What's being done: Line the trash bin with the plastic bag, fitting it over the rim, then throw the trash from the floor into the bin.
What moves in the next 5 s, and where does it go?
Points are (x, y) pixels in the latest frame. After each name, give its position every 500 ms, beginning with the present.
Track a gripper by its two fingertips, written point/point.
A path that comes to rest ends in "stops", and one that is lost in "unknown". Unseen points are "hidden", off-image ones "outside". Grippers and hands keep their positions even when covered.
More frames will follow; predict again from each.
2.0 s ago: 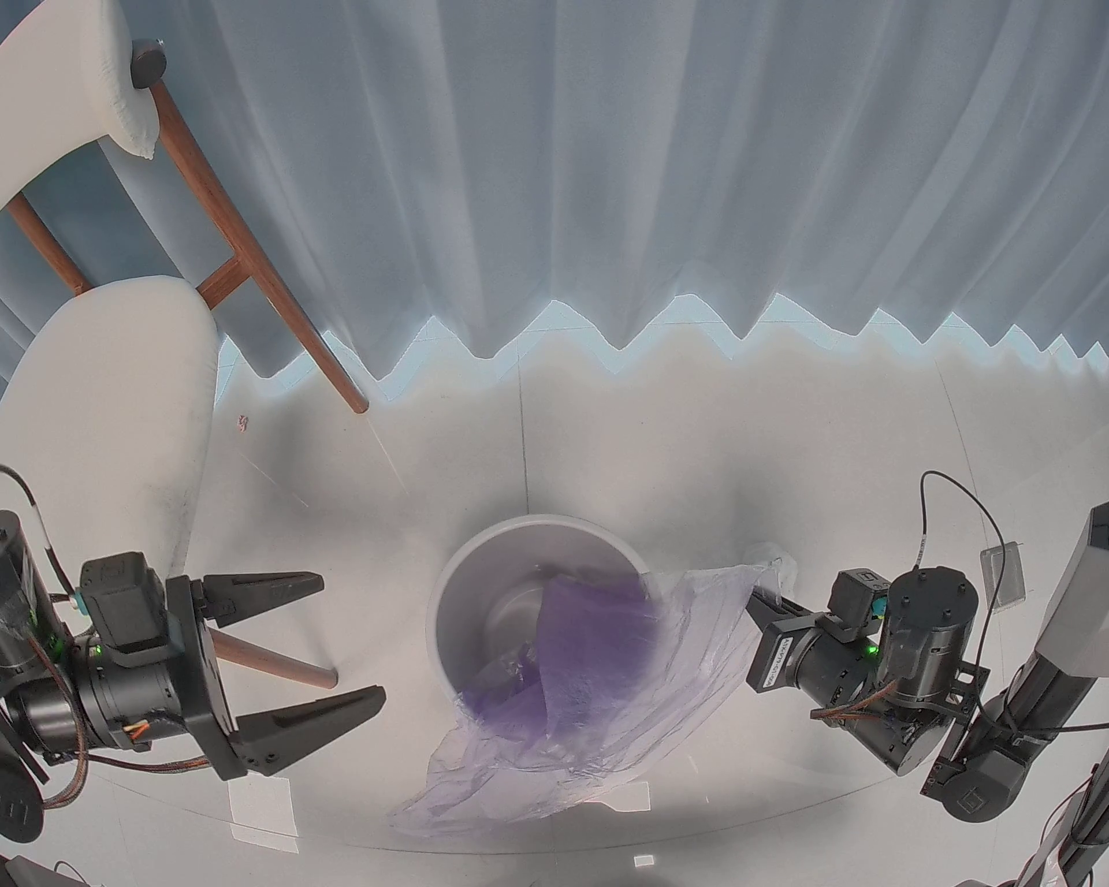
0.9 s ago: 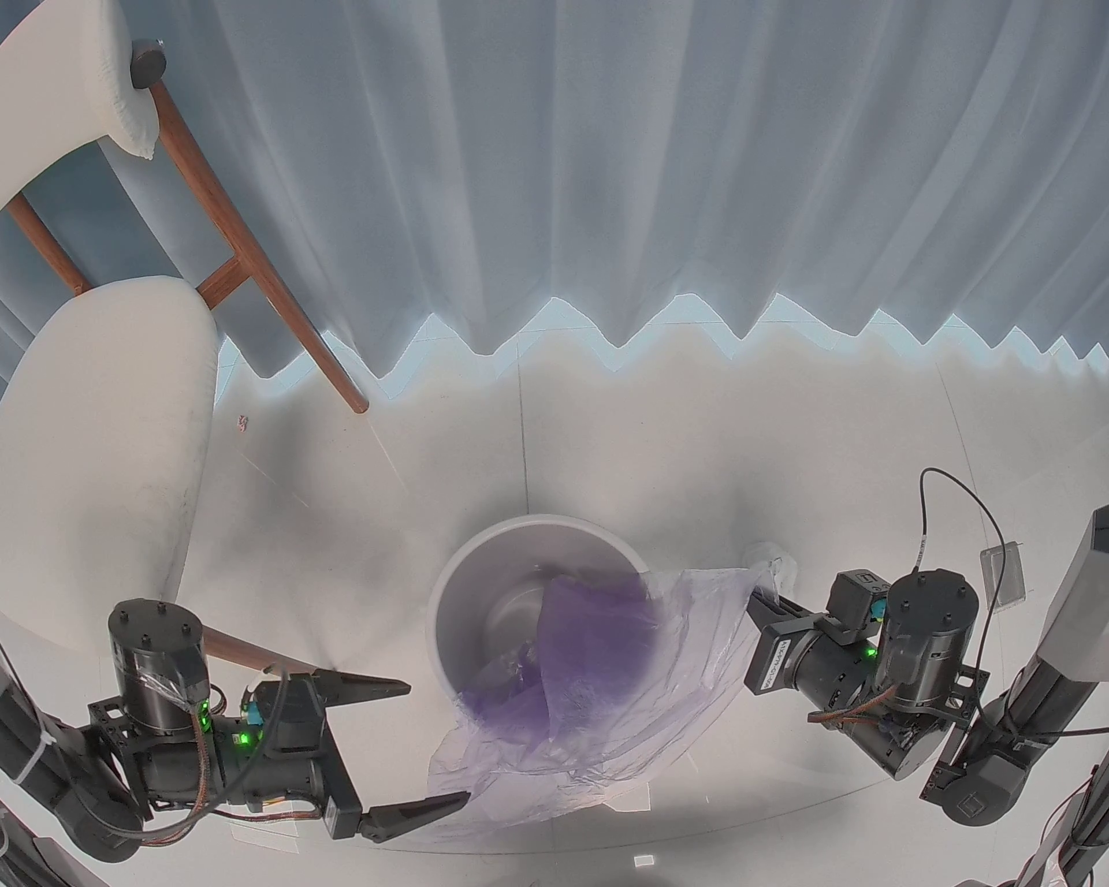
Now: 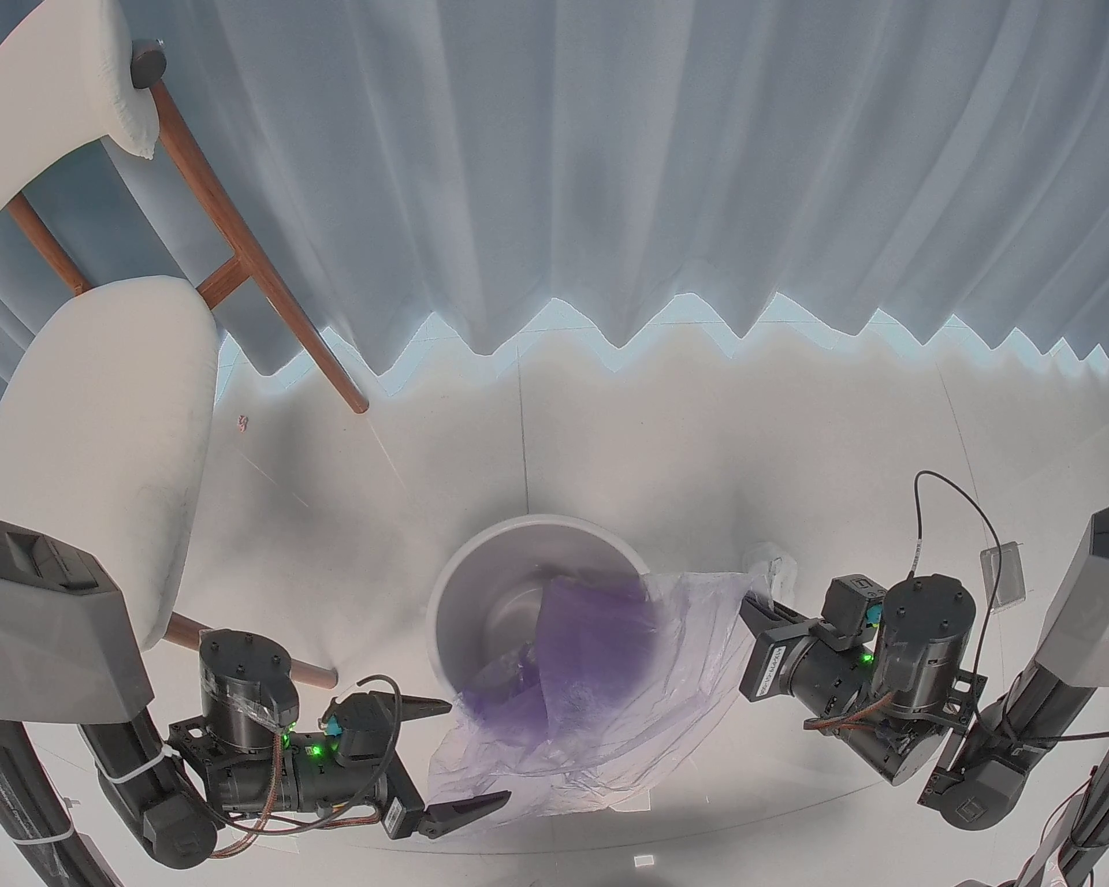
purple plastic bag: (586, 696) (577, 698) (559, 708) (550, 702) (555, 674) (560, 645) (560, 658) (558, 683) (556, 683) stops
robot's left gripper: (450, 711)/(504, 796) (480, 716)/(483, 720) (473, 697)/(476, 701) (485, 649)/(489, 652) (484, 602)/(487, 603) (458, 599)/(462, 600) (442, 617)/(445, 617) (434, 645)/(438, 645) (427, 638)/(430, 638) (412, 642)/(433, 642) (375, 614)/(443, 612)
robot's right gripper: (745, 604)/(750, 604) (745, 605)/(750, 604) (744, 609)/(749, 608) (751, 579)/(755, 579) (755, 540)/(759, 541) (746, 565)/(750, 566) (738, 598)/(742, 599) (735, 620)/(739, 621) (733, 633)/(737, 634) (728, 643)/(735, 644) (702, 611)/(771, 626)

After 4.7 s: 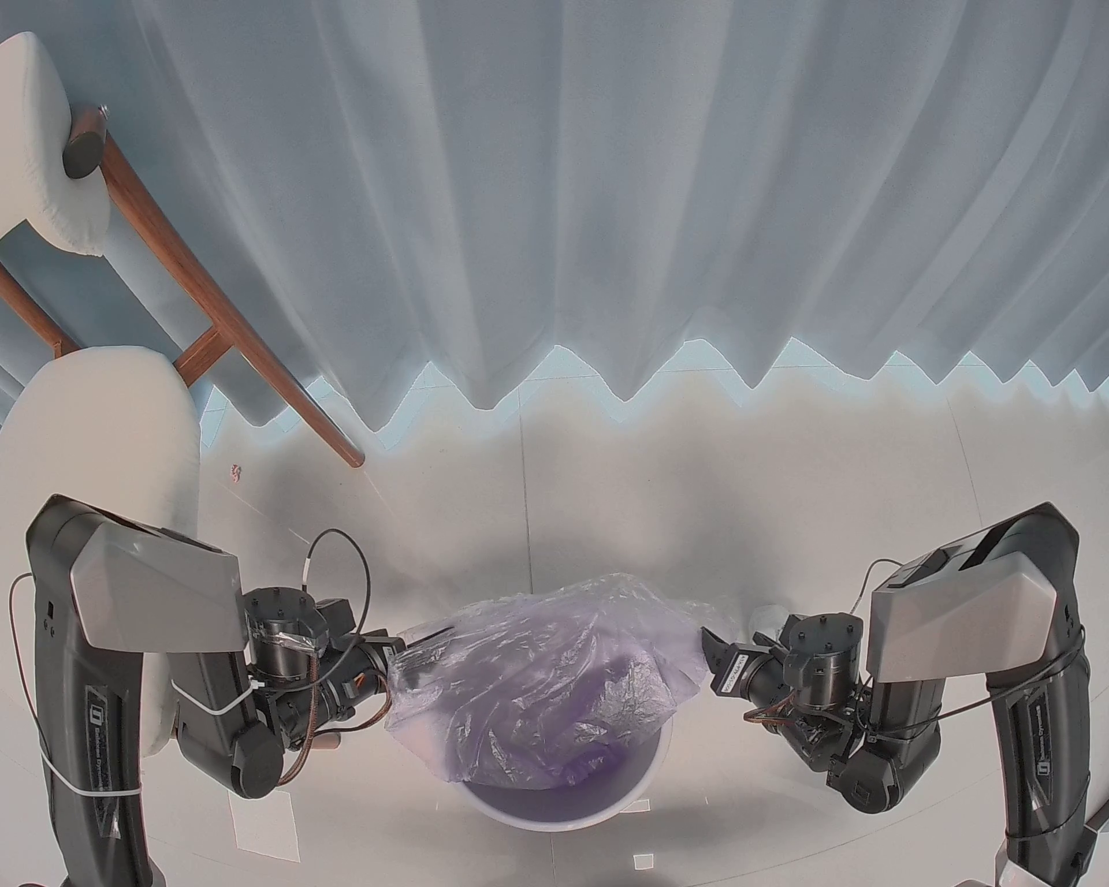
purple plastic bag: (548, 683) (548, 683) (550, 686) (551, 689) (549, 684) (547, 658) (547, 619) (546, 580) (546, 565) stops
robot's left gripper: (387, 634)/(451, 634) (370, 607)/(438, 604) (355, 659)/(430, 681) (344, 694)/(420, 738) (360, 645)/(436, 684) (359, 650)/(436, 688) (364, 654)/(441, 696) (387, 654)/(462, 711) (396, 599)/(464, 679) (420, 536)/(490, 625) (443, 570)/(511, 641)
robot's right gripper: (707, 635)/(757, 642) (706, 613)/(775, 625) (704, 633)/(777, 637) (708, 628)/(781, 632) (707, 628)/(780, 632) (706, 626)/(779, 630) (694, 633)/(768, 636) (635, 608)/(710, 613) (659, 526)/(739, 523) (654, 522)/(738, 505) (623, 542)/(703, 516)

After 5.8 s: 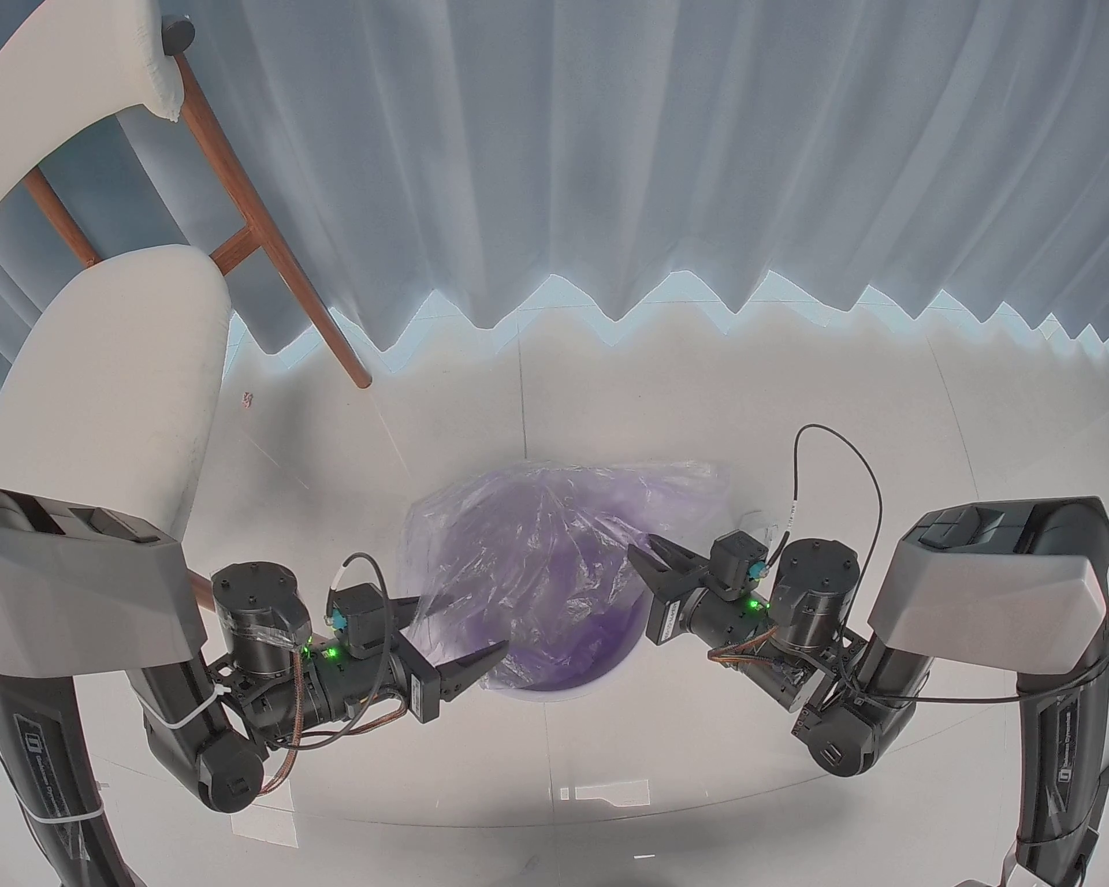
purple plastic bag: (549, 570) (551, 592) (553, 613) (560, 636) (558, 630) (549, 619) (548, 602) (544, 598) (543, 588) (540, 540) (542, 511)
robot's left gripper: (452, 602)/(504, 647) (469, 645)/(473, 649) (440, 734)/(443, 738) (421, 764)/(424, 768) (421, 761)/(423, 764) (399, 728)/(442, 795) (401, 679)/(444, 761) (391, 613)/(442, 697) (407, 566)/(459, 633) (409, 547)/(458, 605) (444, 558)/(500, 620)
robot's right gripper: (635, 552)/(651, 545) (665, 586)/(670, 584) (686, 695)/(690, 693) (677, 724)/(682, 723) (644, 741)/(721, 727) (665, 763)/(734, 740) (697, 713)/(757, 697) (694, 708)/(755, 693) (688, 691)/(748, 680) (681, 655)/(742, 658) (678, 655)/(741, 659)

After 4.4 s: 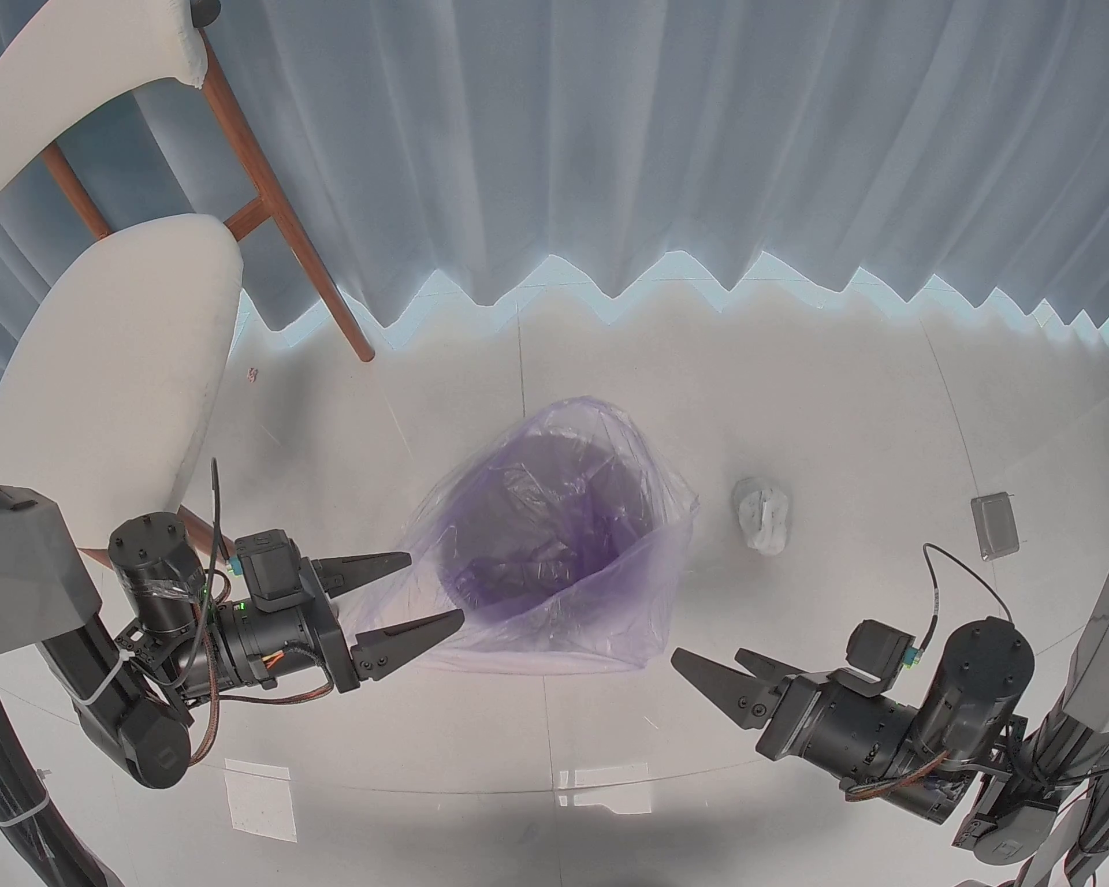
purple plastic bag: (539, 547) (542, 509) (542, 518) (540, 514) (537, 510) (537, 509) (535, 516) (536, 520) (548, 524) (559, 527) (561, 524)
robot's left gripper: (408, 559)/(457, 617) (434, 547)/(490, 610) (471, 635)/(521, 708) (488, 666)/(533, 741) (506, 613)/(553, 712) (537, 652)/(574, 772) (547, 675)/(579, 799) (548, 684)/(579, 806) (529, 681)/(563, 796) (458, 668)/(498, 747) (445, 678)/(486, 746)
robot's right gripper: (681, 661)/(742, 662) (679, 652)/(742, 657) (666, 667)/(731, 672) (612, 604)/(691, 619) (593, 596)/(682, 592) (583, 564)/(675, 558) (573, 579)/(669, 569) (577, 589)/(635, 582) (668, 604)/(673, 603) (675, 632)/(680, 631) (672, 608)/(677, 609)

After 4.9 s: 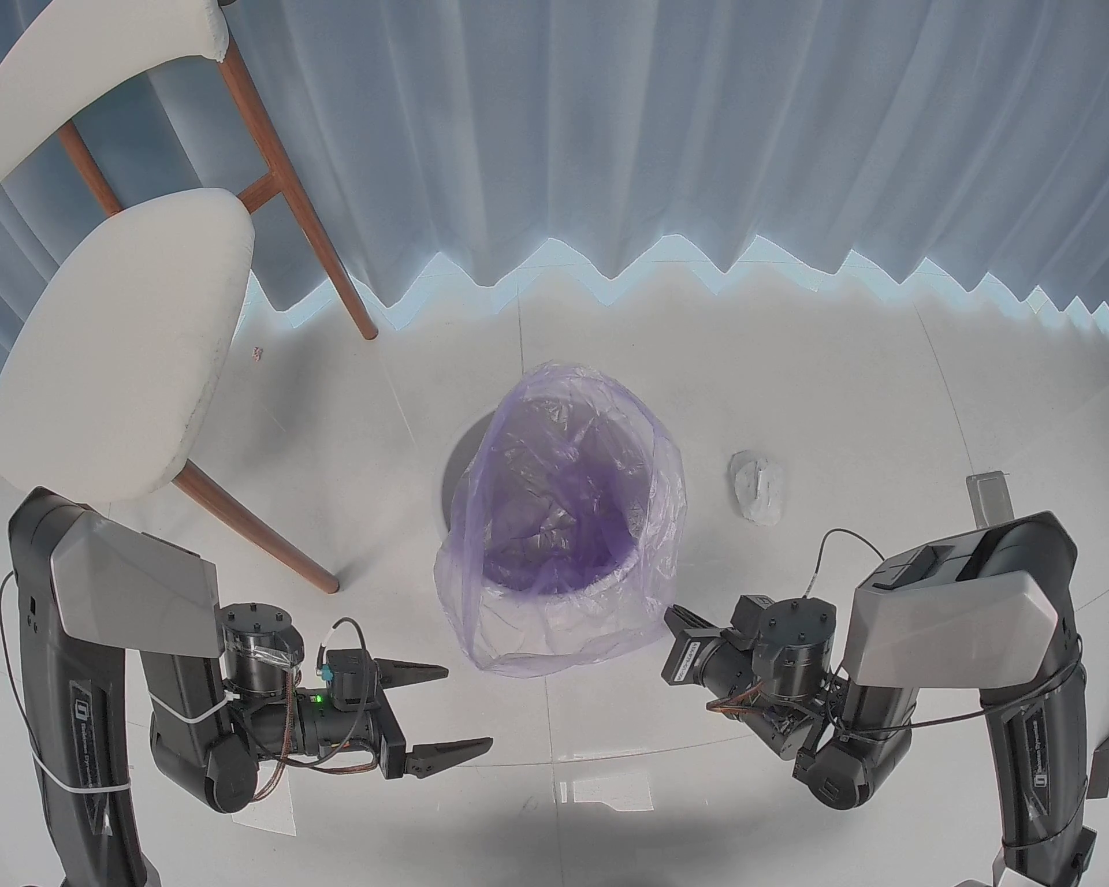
purple plastic bag: (561, 523) (561, 526) (562, 533) (564, 547) (564, 564) (563, 567) (557, 552) (551, 537) (546, 527) (542, 524) (552, 523)
robot's left gripper: (446, 675)/(487, 743) (437, 674)/(471, 753) (418, 636)/(447, 722) (386, 528)/(436, 592) (424, 512)/(522, 557) (426, 483)/(516, 518) (461, 507)/(468, 510) (420, 466)/(424, 467) (396, 476)/(399, 476) (398, 517)/(401, 517) (369, 562)/(433, 566)
robot's right gripper: (672, 615)/(676, 615) (670, 605)/(678, 607) (641, 628)/(708, 639) (685, 608)/(747, 613) (661, 633)/(731, 626) (647, 651)/(721, 640) (643, 657)/(717, 646) (644, 656)/(718, 646) (643, 658)/(718, 648) (641, 665)/(716, 653) (639, 670)/(714, 658)

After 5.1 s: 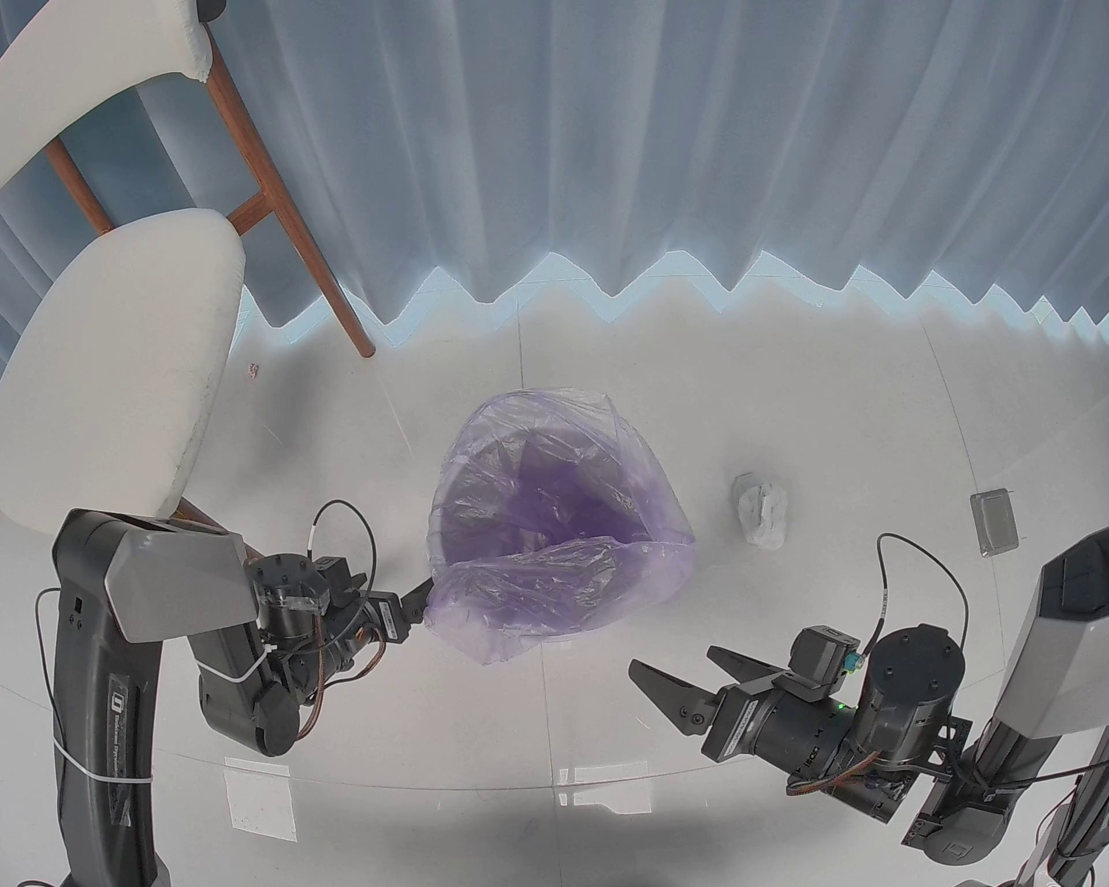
purple plastic bag: (554, 523) (549, 523) (549, 523) (545, 527) (541, 539) (540, 557) stops
robot's left gripper: (367, 577)/(434, 581) (355, 525)/(425, 528) (456, 507)/(528, 550) (545, 566)/(571, 586) (559, 715)/(562, 718) (560, 765)/(563, 768) (573, 758)/(576, 761) (528, 744)/(604, 809) (479, 465)/(582, 521) (242, 276)/(299, 261) (247, 272)/(316, 275)
robot's right gripper: (639, 670)/(714, 658) (638, 673)/(713, 661) (638, 671)/(713, 659) (650, 646)/(723, 637) (717, 560)/(777, 563) (772, 500)/(821, 513) (772, 504)/(822, 518) (772, 503)/(823, 518) (727, 541)/(799, 552) (614, 549)/(704, 543) (570, 562)/(661, 547)

